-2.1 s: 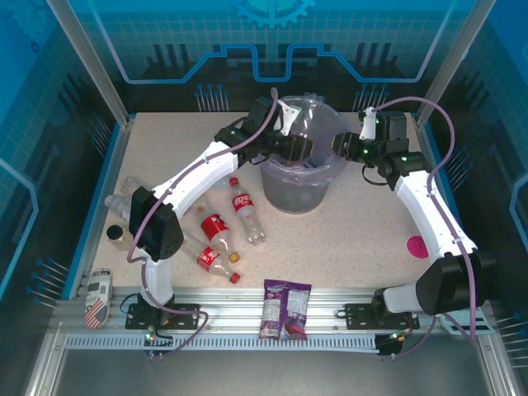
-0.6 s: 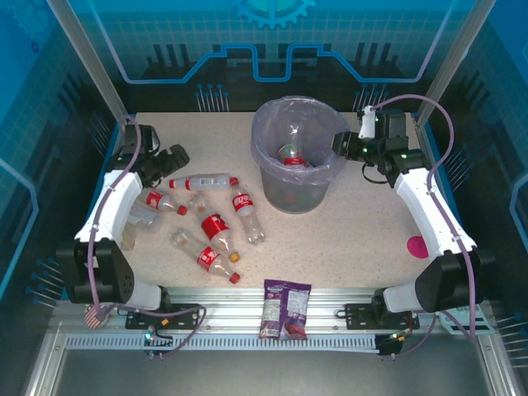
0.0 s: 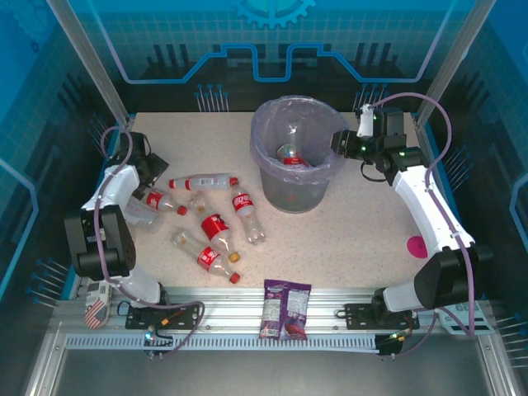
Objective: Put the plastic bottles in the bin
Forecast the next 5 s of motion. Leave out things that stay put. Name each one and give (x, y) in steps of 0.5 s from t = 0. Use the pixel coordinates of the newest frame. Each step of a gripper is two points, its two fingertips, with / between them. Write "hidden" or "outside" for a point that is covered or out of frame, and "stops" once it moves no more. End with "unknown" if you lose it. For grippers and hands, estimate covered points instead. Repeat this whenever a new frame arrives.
cola bottle with red cap: (153, 197) (153, 197) (153, 196) (162, 159) (171, 122) (210, 113) (270, 123) (306, 135) (306, 150) (307, 160) (306, 163)
robot's left gripper: (142, 189)/(159, 169) (145, 199)/(160, 180) (150, 201)/(162, 185) (148, 189)/(158, 175) (151, 143)/(160, 130) (225, 88)/(238, 81) (292, 112)/(304, 110) (299, 143)/(310, 142) (300, 149)/(321, 148) (299, 150)/(320, 150) (267, 118)/(294, 119)

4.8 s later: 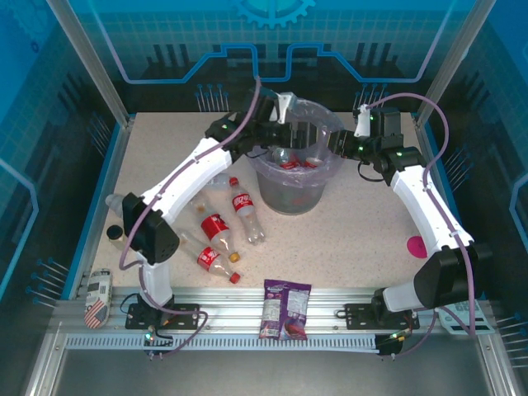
clear bottle with white cap: (134, 212) (134, 212) (134, 212) (134, 212) (134, 209) (139, 189) (144, 168) (203, 97) (270, 107) (289, 130) (293, 138)
robot's left gripper: (289, 134)/(314, 136) (210, 126)/(240, 121) (135, 195)/(159, 174) (129, 215)/(149, 194) (134, 223)/(151, 204) (138, 221)/(151, 206) (147, 182)/(160, 168) (197, 114)/(212, 106) (271, 119)/(287, 121) (281, 145)/(295, 148) (281, 153)/(298, 157)

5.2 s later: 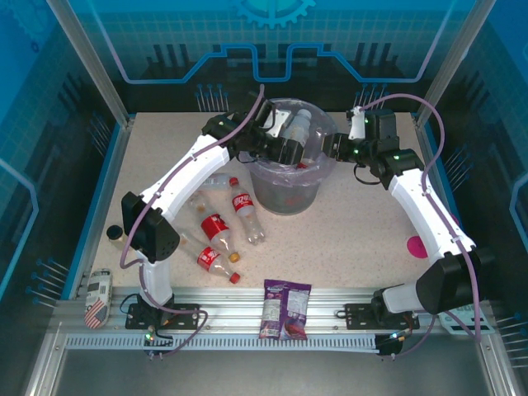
slim whitish bottle with red cap: (202, 181) (202, 181) (202, 181) (202, 181) (202, 181) (202, 182) (198, 184) (192, 186) (190, 183) (180, 158) (176, 115)
robot's left gripper: (280, 153)/(300, 157) (280, 151)/(303, 157) (272, 137)/(294, 142) (218, 133)/(245, 129) (192, 152)/(219, 155) (202, 169)/(221, 183) (205, 175)/(222, 190) (197, 174)/(213, 183) (196, 170)/(207, 176) (181, 142)/(194, 147) (168, 93)/(182, 89)

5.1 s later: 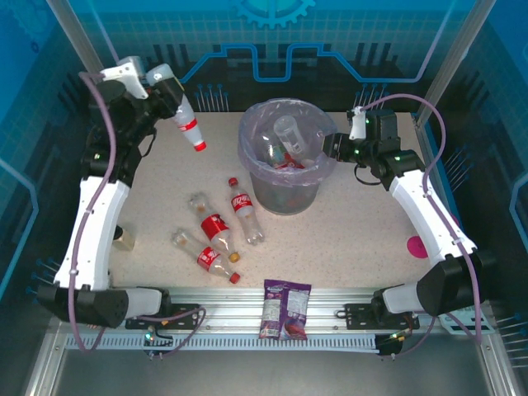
slim whitish bottle with red cap: (176, 106) (232, 115) (280, 127) (288, 146) (289, 155) stops
robot's left gripper: (164, 86)/(176, 81) (231, 73)/(241, 69) (276, 105)/(288, 104) (285, 137)/(298, 138) (282, 141)/(306, 144) (279, 128)/(306, 133) (236, 114)/(266, 117) (172, 199)/(198, 185) (170, 252)/(189, 234) (181, 252)/(194, 237) (179, 249)/(190, 237)

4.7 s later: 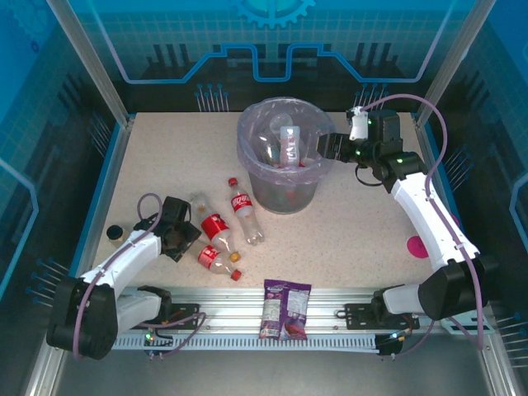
cola bottle with red cap: (205, 254) (196, 247) (183, 215) (194, 147) (223, 108) (251, 108) (264, 124) (268, 145) (266, 155) stops
robot's left gripper: (181, 250)/(194, 236) (173, 238)/(184, 226) (160, 199)/(171, 190) (168, 123)/(178, 115) (204, 82)/(213, 77) (244, 78)/(255, 77) (257, 105)/(267, 106) (264, 125)/(274, 126) (260, 130)/(283, 135) (259, 109)/(276, 113) (259, 124)/(269, 126)

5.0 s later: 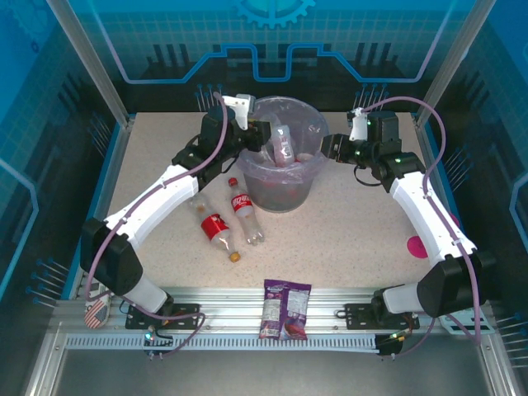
cola bottle with yellow cap: (214, 226) (214, 226) (214, 226) (214, 226) (214, 226) (214, 226) (210, 222) (192, 170) (216, 106) (266, 99) (282, 115)
robot's left gripper: (259, 124)/(269, 126) (253, 120)/(262, 121) (248, 110)/(270, 113) (199, 105)/(231, 104) (185, 202)/(210, 190) (192, 218)/(210, 203) (195, 215)/(207, 204) (173, 157)/(184, 147) (180, 83)/(190, 77) (259, 68)/(272, 69) (277, 101)/(289, 103)

